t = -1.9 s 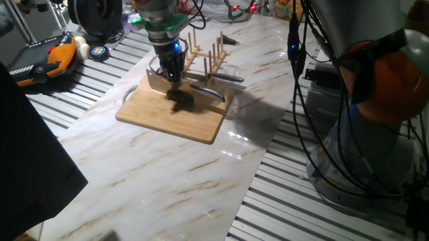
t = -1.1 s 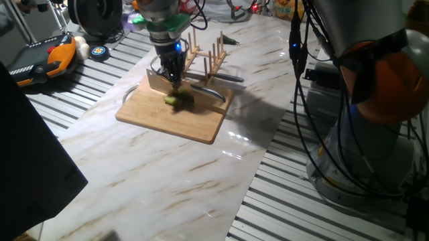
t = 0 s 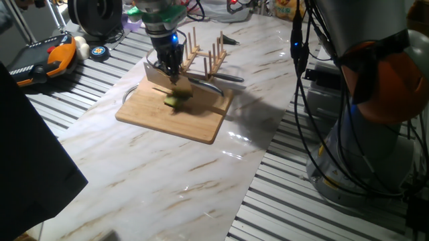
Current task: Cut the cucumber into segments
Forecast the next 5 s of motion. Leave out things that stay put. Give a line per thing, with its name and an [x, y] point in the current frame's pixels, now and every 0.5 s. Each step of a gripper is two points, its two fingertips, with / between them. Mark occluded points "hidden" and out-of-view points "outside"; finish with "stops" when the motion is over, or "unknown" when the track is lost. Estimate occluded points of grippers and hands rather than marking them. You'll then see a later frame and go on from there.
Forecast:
steel cleaver: [180, 82] [179, 85] [179, 88] [178, 90] stops
gripper: [176, 81]/[176, 80] [173, 81]/[174, 80] [174, 86]/[174, 85] [174, 88]/[174, 87] stops

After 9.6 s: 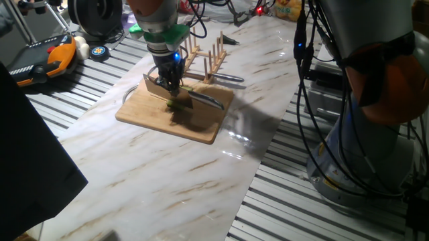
steel cleaver: [180, 94] [180, 94] [180, 94] [180, 94] [181, 96] [182, 96] [182, 89] [183, 82] [186, 78] [190, 77] [190, 78]
gripper: [176, 94]/[176, 94] [175, 94]/[175, 93] [175, 95]/[176, 95] [176, 93]/[177, 93] [177, 95]/[178, 94] [178, 96]/[178, 96] [178, 91]/[178, 91] [178, 85]/[179, 84] [180, 77]/[181, 77] [187, 77]/[187, 77] [187, 78]/[187, 77]

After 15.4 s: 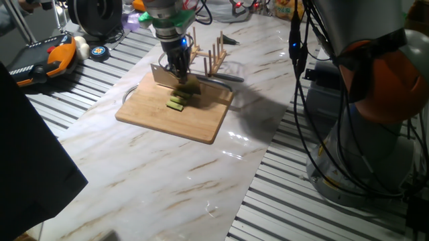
steel cleaver: [188, 81] [186, 83] [186, 84] [186, 81] [186, 79] [186, 76] [185, 73] [188, 62] [191, 55] [194, 50] [195, 49]
gripper: [185, 81]/[185, 81] [183, 83]/[184, 82] [182, 84]/[182, 84] [180, 83]/[180, 82] [181, 80]/[182, 79] [182, 77]/[182, 76] [182, 75]/[182, 75] [183, 61]/[184, 61] [186, 56]/[187, 56] [189, 51]/[190, 51] [191, 50]/[191, 50]

